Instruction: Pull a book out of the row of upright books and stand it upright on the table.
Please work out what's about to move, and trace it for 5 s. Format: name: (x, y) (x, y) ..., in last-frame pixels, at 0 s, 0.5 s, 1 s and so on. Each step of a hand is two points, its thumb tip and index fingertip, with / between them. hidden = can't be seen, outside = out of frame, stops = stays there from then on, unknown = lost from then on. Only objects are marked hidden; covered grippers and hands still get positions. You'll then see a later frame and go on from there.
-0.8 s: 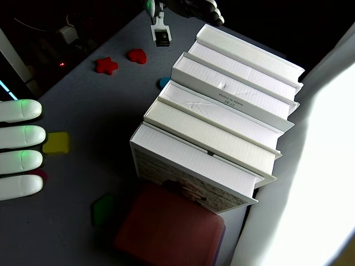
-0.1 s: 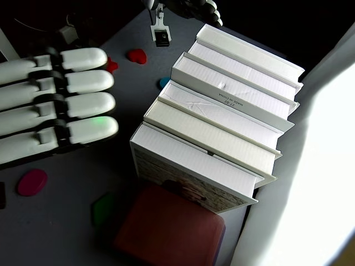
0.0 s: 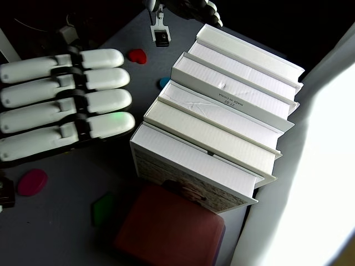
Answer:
dark blue book with creased white page edges: (216, 120) (216, 120) (195, 113) (166, 102) (151, 95) (151, 95) (151, 95) (151, 95) (147, 94) (127, 88) (108, 81)
book with portrait photo cover: (191, 169) (191, 169) (191, 169) (191, 170) (191, 170) (191, 170) (191, 170) (191, 170) (191, 171) (187, 175) (183, 180)
cream hardcover book: (209, 143) (209, 143) (209, 143) (208, 144) (208, 145) (208, 145) (208, 145) (208, 145) (207, 146) (204, 151) (200, 156)
left robot hand: (53, 132)/(135, 121) (111, 123)/(193, 112) (97, 98)/(179, 82) (68, 83)/(144, 58) (35, 73)/(105, 47) (35, 68)/(101, 26) (60, 78)/(123, 4) (74, 89)/(143, 10) (85, 93)/(148, 25) (72, 84)/(123, 19) (59, 76)/(99, 13)

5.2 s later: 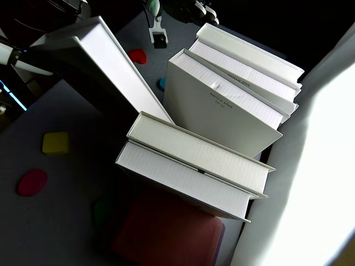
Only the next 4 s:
dark blue book with creased white page edges: (100, 79) (69, 76) (68, 81) (90, 88) (103, 84) (117, 84) (120, 80) (120, 76) (121, 75)
book with portrait photo cover: (182, 181) (190, 167) stops
cream hardcover book: (199, 158) (206, 137) (209, 135) stops
left robot hand: (54, 72)/(89, 11) (23, 54)/(44, 28) (21, 57)/(47, 37) (47, 57)/(94, 48) (58, 62)/(137, 47) (58, 57)/(160, 26) (73, 68)/(157, 48) (38, 129)/(123, 120) outside
right robot hand: (155, 16)/(217, 25) (155, 12)/(218, 24) (155, 14)/(219, 24) (158, 16)/(220, 24) (158, 14)/(220, 24) (158, 14)/(220, 24) (158, 14)/(221, 23) (156, 9)/(222, 23) (155, 4)/(221, 20)

